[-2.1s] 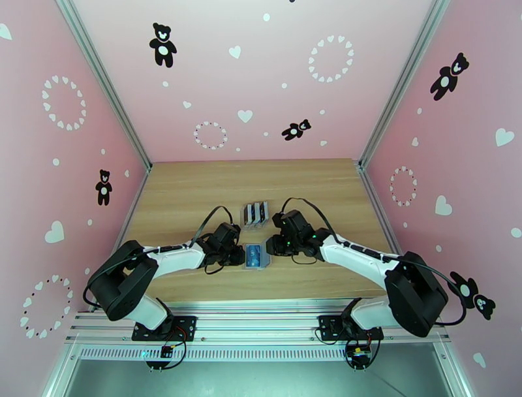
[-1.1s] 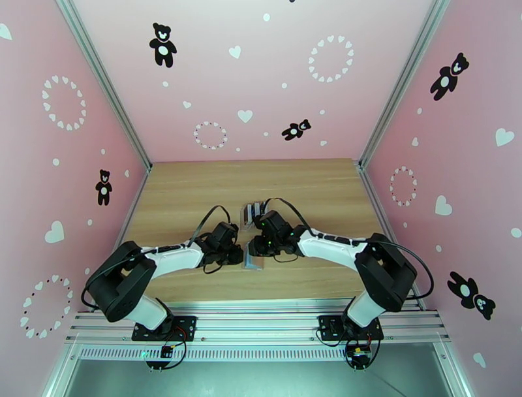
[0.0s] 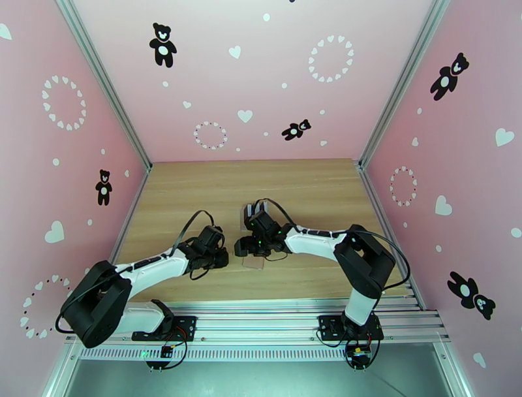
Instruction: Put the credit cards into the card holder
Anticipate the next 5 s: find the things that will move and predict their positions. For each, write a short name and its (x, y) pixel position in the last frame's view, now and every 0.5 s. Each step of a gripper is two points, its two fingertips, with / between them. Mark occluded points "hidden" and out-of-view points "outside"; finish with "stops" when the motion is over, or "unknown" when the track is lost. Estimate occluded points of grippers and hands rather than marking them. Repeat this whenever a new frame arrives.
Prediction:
left gripper: (228, 260)/(228, 257) (228, 259)/(228, 256) (238, 253)/(238, 250) (250, 250)/(250, 247) (253, 251)/(253, 248) (250, 253)/(250, 250) (248, 254)/(248, 251) (247, 255)/(247, 251) (246, 255)/(246, 252) (246, 255)/(246, 252) (242, 252)/(242, 249)
right gripper: (237, 251)/(237, 248) (238, 248)/(238, 245) (257, 248)/(257, 244) (262, 253)/(262, 247) (261, 256)/(261, 248) (260, 256)/(260, 249) (258, 255)/(259, 249) (257, 254)/(257, 248) (255, 252)/(256, 248) stops

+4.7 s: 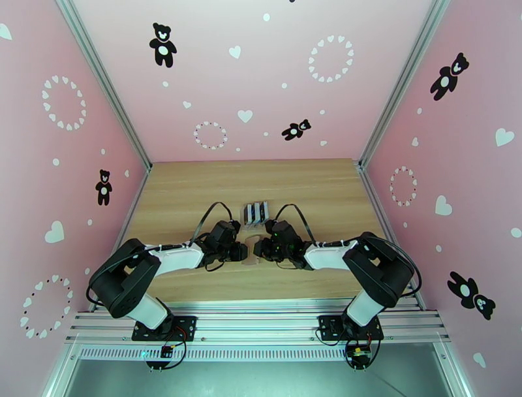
pinkish-brown card holder wallet: (252, 250) (252, 246) (272, 237) (283, 240) hidden hidden hidden hidden hidden (243, 257) (247, 256)
left gripper: (246, 255)/(246, 252) (239, 250)/(239, 247) (232, 247)/(232, 243) (234, 247)/(234, 243) (230, 245)/(230, 242) (217, 244)/(216, 240) (215, 244)/(214, 241) (213, 245)/(212, 242) (213, 246)/(213, 242) (218, 246)/(217, 243) (226, 247)/(225, 244)
right gripper: (256, 251)/(257, 248) (258, 248)/(258, 244) (272, 240)/(272, 237) (278, 245)/(277, 243) (265, 251)/(263, 249) (259, 254)/(256, 252) (250, 257)/(248, 255) (242, 259)/(240, 258) (240, 262)/(235, 258) (244, 259)/(238, 254) (257, 248)/(252, 242)

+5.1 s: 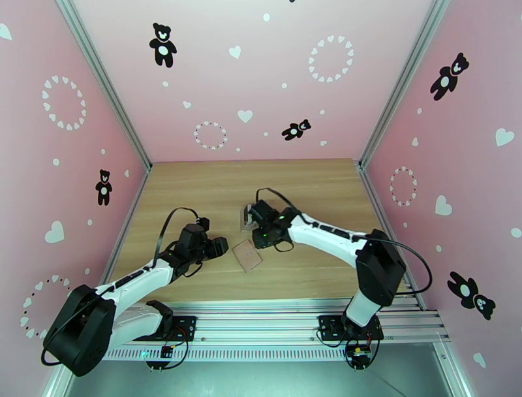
left gripper: (228, 248)/(227, 244) (237, 253)/(236, 250) (243, 250)/(243, 246) (247, 247)/(247, 244) (247, 249)/(247, 246) stops
right gripper: (259, 246)/(255, 240) (261, 246)/(259, 241) (263, 247)/(261, 242) (265, 248)/(265, 245) stops

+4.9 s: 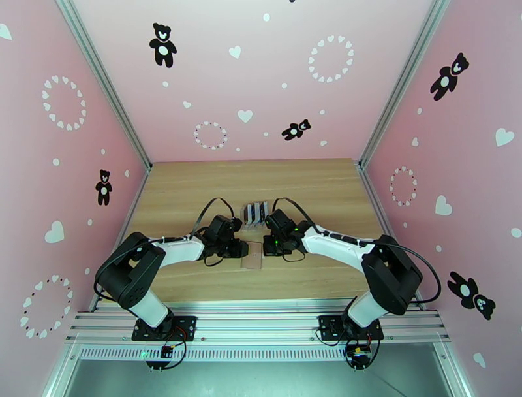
right gripper: (265, 250)/(265, 247) (260, 249)/(260, 246) (256, 250)/(256, 247) stops

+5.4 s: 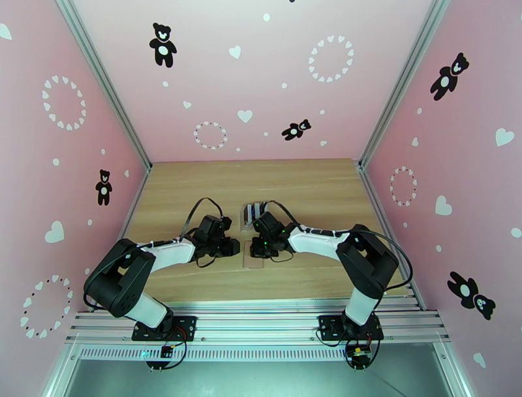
left gripper: (239, 249)/(239, 246) (239, 249)/(239, 246) (240, 249)/(240, 246) (241, 247)/(241, 244) (240, 244)/(240, 241) (232, 229)/(231, 225) (218, 210)/(217, 206) (204, 210)/(203, 203) (197, 213)/(195, 203) (194, 217)/(190, 206) (191, 222)/(186, 209)
right gripper: (252, 252)/(252, 248) (250, 251)/(250, 248) (255, 247)/(255, 243) (270, 240)/(270, 237) (297, 227)/(297, 223) (312, 222)/(313, 218) (319, 222)/(320, 218) (321, 222)/(322, 215) (322, 222)/(323, 213) stops

